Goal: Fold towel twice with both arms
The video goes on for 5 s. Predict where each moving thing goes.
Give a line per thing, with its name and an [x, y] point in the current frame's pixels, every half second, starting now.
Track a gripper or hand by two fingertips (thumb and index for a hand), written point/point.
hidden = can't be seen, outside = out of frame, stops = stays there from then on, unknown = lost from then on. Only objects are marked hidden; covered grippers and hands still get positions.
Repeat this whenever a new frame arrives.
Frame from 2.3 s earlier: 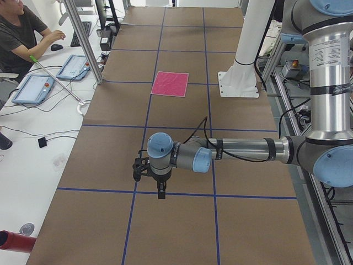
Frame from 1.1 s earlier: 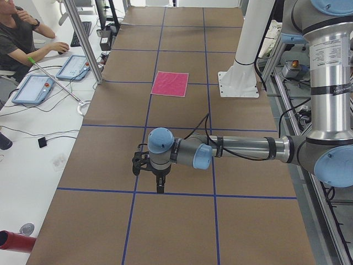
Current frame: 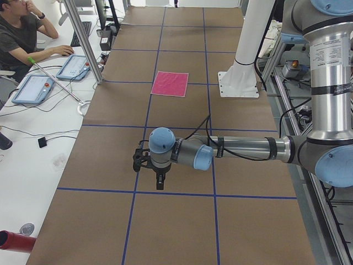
hand on the right: [28, 7]/[25, 3] [28, 7]/[25, 3] [28, 7]/[25, 3] [29, 12]/[25, 8] [40, 19]/[37, 16] [72, 30]/[76, 28] [76, 31]/[80, 30] stops
robot's left gripper: [160, 186]/[162, 166] [154, 169]/[154, 151] [157, 141]/[156, 126] [160, 119]/[158, 105] [163, 109]/[159, 96] [165, 108]/[161, 96] stops
robot's right gripper: [177, 9]/[178, 4] [178, 13]/[178, 9] [175, 21]/[175, 17] [172, 37]/[174, 33] [174, 57]/[179, 54] [177, 68]/[184, 64] [181, 73]/[188, 70] [182, 75]/[189, 72] [184, 76]/[190, 73] [185, 76]/[188, 75] [186, 75]/[187, 75]

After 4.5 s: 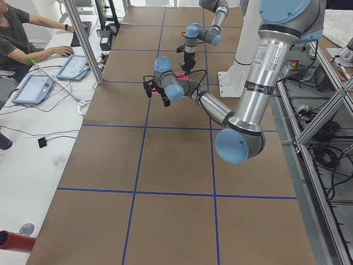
robot's left gripper: [165, 106]/[161, 94] [165, 106]/[161, 94] [165, 106]/[161, 94] [165, 106]/[161, 94] [166, 106]/[160, 94] [167, 103]/[162, 92] [173, 94]/[167, 84] [185, 92]/[179, 84] [187, 92]/[183, 86] [188, 91]/[182, 82] [190, 92]/[184, 83]

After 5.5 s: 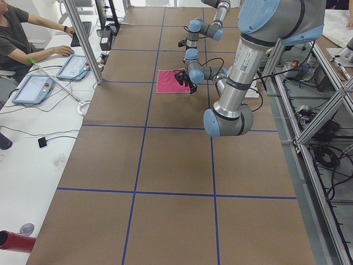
robot's left gripper: [191, 93]/[186, 87] [191, 94]/[187, 89] [190, 93]/[188, 91] [189, 92]/[189, 92] [189, 88]/[189, 88] [191, 87]/[191, 87] [192, 86]/[192, 86] [182, 83]/[182, 83] [171, 84]/[171, 84] [167, 86]/[167, 86] [165, 87]/[165, 87]
robot's right gripper: [188, 70]/[188, 70] [188, 70]/[188, 70] [188, 70]/[188, 70] [188, 70]/[188, 70] [188, 69]/[188, 69] [189, 67]/[189, 67] [191, 66]/[191, 66] [185, 65]/[185, 65] [176, 67]/[176, 67] [171, 67]/[171, 67] [170, 68]/[170, 68]

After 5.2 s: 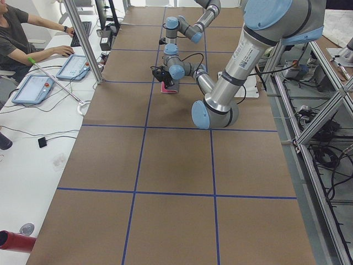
hand on the right: [72, 36]/[77, 35] [72, 36]/[77, 35] [72, 38]/[77, 37] [71, 41]/[77, 39] [71, 44]/[77, 41] [70, 43]/[76, 40] stops
robot's left gripper: [165, 88]/[165, 88] [165, 88]/[165, 88] [165, 88]/[165, 88] [166, 88]/[160, 81] [165, 85]/[160, 78] [166, 85]/[160, 78] [166, 85]/[160, 78] [166, 86]/[160, 79] stops
robot's right gripper: [170, 68]/[170, 68] [168, 69]/[169, 69] [165, 69]/[168, 68] [163, 68]/[170, 67] [171, 67]/[178, 66] [176, 71]/[181, 70] [176, 72]/[181, 72] [177, 73]/[180, 73] stops

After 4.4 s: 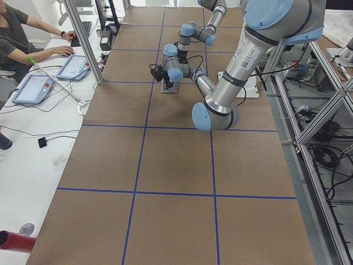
pink and grey towel: [170, 81] [170, 81] [170, 81] [170, 81] [171, 81] [171, 82] [178, 82] [185, 83] stops
robot's left gripper: [166, 88]/[160, 81] [166, 88]/[161, 81] [166, 89]/[161, 81] [167, 89]/[161, 81] [167, 89]/[161, 81] [167, 88]/[161, 81] [167, 86]/[161, 78] [169, 83]/[163, 76] [172, 85]/[166, 78] [181, 90]/[177, 84] [185, 93]/[181, 88]
robot's right gripper: [178, 72]/[178, 72] [178, 72]/[178, 72] [175, 72]/[178, 72] [175, 72]/[179, 72] [177, 73]/[178, 73] [180, 73]/[180, 73] [193, 74]/[193, 74] [201, 77]/[205, 76] [187, 70]/[197, 68] [172, 63]/[183, 62] [170, 63]/[181, 62]

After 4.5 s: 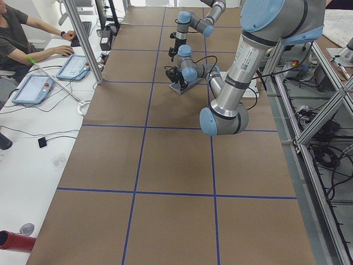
pink and grey towel: [185, 83] [185, 83] [185, 83] [184, 83] [182, 83] [180, 83] [175, 84] [170, 85] stops
robot's left gripper: [182, 91]/[177, 84] [185, 93]/[181, 88] [185, 94]/[182, 90] [184, 93]/[183, 91] [183, 91]/[183, 91] [174, 86]/[174, 86] [161, 84]/[161, 84] [153, 82]/[153, 80] [155, 83]/[151, 75] [170, 89]/[164, 80] [182, 92]/[175, 84]
robot's right gripper: [172, 62]/[182, 62] [170, 63]/[181, 62] [170, 63]/[181, 62] [170, 63]/[181, 62] [170, 62]/[180, 61] [168, 60]/[178, 60] [166, 58]/[177, 58] [166, 58]/[176, 58] [165, 57]/[175, 57] [163, 55]/[173, 54] [162, 51]/[171, 49]

